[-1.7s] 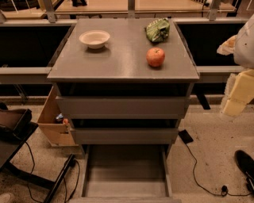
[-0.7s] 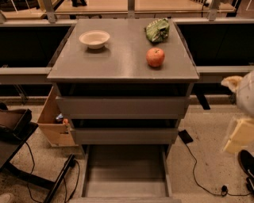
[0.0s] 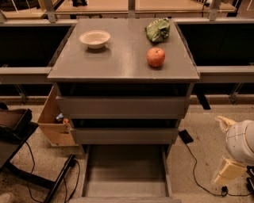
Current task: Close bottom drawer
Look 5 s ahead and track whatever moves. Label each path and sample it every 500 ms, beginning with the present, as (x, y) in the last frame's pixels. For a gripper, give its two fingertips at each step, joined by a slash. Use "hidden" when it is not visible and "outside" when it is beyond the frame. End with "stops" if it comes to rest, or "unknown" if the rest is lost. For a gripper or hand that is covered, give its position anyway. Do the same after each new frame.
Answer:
robot gripper: (217, 118)/(215, 183) (214, 120)/(211, 184) (206, 135)/(203, 189) (194, 157)/(192, 196) (183, 179)/(182, 201) (177, 183)/(175, 190) (175, 187)/(174, 190) (169, 192)/(169, 195) (160, 201)/(159, 201) outside outside

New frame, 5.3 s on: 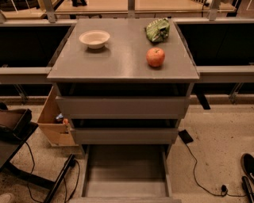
grey drawer: (126, 174) (126, 174) (126, 173) (125, 171) (125, 167) (125, 164) (125, 162) (125, 159) (126, 156) stops
robot gripper: outside outside outside (136, 201)/(136, 201) (134, 199)/(133, 201) (132, 190)/(131, 192) (129, 181)/(128, 183) (127, 175)/(126, 177) (126, 170)/(125, 172) (126, 167)/(125, 169) (126, 166)/(125, 168)

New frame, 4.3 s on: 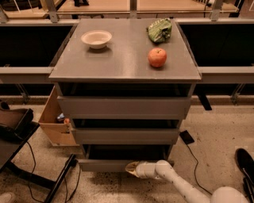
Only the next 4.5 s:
grey drawer: (127, 155) (126, 155) (126, 154) (126, 153) (126, 151) stops
robot gripper: (126, 167)/(125, 169) (126, 166)/(125, 168) (126, 165)/(125, 168) (127, 163)/(125, 171) (128, 158)/(124, 183) (131, 155)/(124, 180) (130, 156)/(124, 177) (130, 156)/(124, 178) (143, 153)/(136, 181) (149, 156)/(147, 169)

